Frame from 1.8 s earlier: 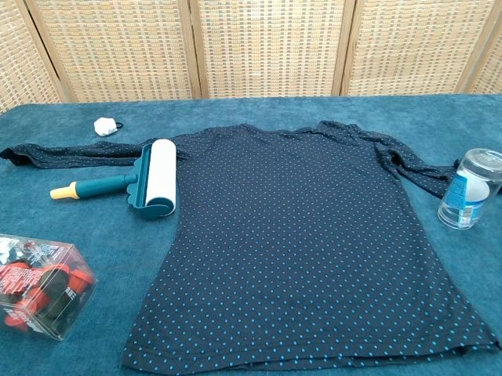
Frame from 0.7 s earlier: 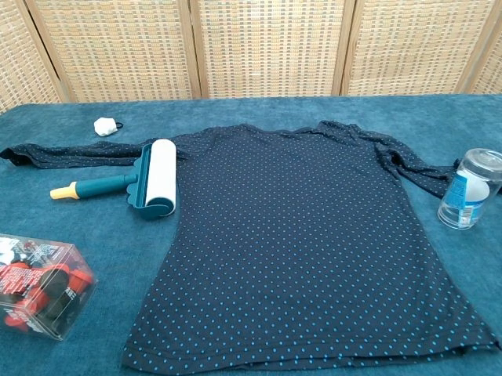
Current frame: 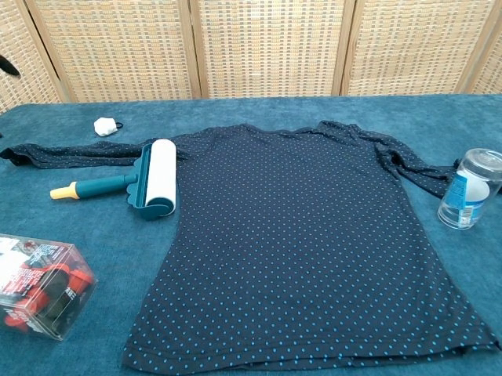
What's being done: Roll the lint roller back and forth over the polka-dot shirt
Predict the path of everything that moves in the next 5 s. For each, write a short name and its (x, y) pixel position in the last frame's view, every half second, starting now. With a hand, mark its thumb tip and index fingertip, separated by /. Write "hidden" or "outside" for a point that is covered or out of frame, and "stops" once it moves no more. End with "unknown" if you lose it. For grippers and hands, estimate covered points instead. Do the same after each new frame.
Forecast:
teal lint roller: (138, 181) (138, 181) (138, 181) (138, 181) (139, 180) (144, 172) (155, 159) (166, 150) (175, 159) (189, 175) (217, 179)
five-fingered robot hand: (2, 136)/(19, 74) (37, 155)/(47, 118) (65, 174)/(70, 153) (78, 190)/(83, 170) (89, 198)/(91, 178) (99, 191)/(99, 171) (106, 175)/(108, 155) (113, 159)/(118, 141) (120, 160)/(126, 143) (134, 176)/(141, 158) (164, 184)/(171, 166)

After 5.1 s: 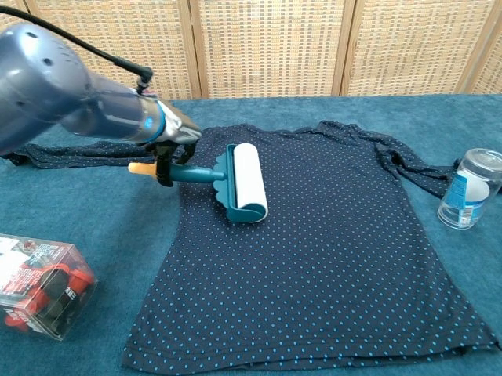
teal lint roller: (224, 179) (250, 182) (236, 183) (191, 185) (158, 185) (175, 184) (216, 184) (256, 185) (237, 184) (175, 182) (150, 182)
five-fingered robot hand: (170, 186)/(177, 167) (196, 190)/(204, 171) (181, 192)/(191, 172) (135, 193)/(146, 174) (102, 192)/(114, 173) (120, 190)/(131, 171) (160, 192)/(170, 172) (199, 197)/(208, 176) (180, 195)/(189, 174) (121, 194)/(129, 173) (92, 192)/(106, 171)

